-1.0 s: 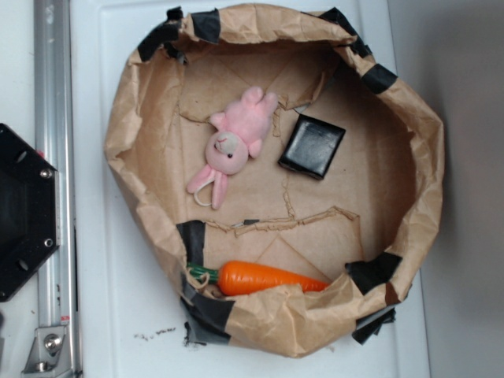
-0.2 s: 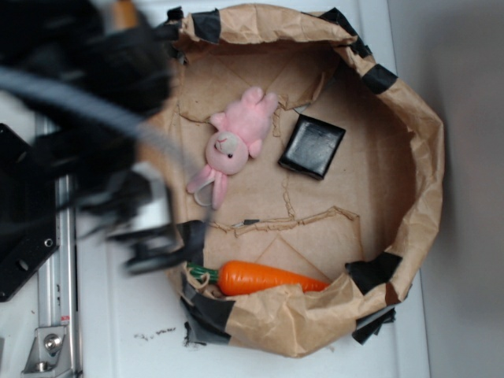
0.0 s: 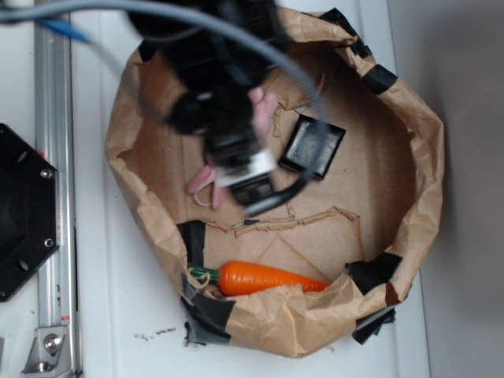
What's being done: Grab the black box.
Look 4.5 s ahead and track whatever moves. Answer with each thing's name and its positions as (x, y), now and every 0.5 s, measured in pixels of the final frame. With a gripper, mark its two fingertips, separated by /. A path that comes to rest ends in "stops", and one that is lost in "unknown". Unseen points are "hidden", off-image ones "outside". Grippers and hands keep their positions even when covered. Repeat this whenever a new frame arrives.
black box: (312, 146) (312, 146) (312, 146) (309, 147) (312, 150) (300, 147) (293, 146) (295, 146) (306, 146) (294, 156)
pink plush bunny: (235, 142) (235, 142) (235, 142) (239, 140) (243, 146) (238, 145) (235, 144) (238, 143) (257, 137) (243, 149)
robot gripper: (213, 101)/(234, 170) (277, 132)/(323, 176) (277, 136)/(324, 173) (267, 139)/(319, 171) (291, 139)/(325, 169) (292, 127)/(311, 155) (291, 108)/(300, 132) (274, 120)/(310, 164) (288, 126)/(329, 160) (283, 135)/(313, 166)

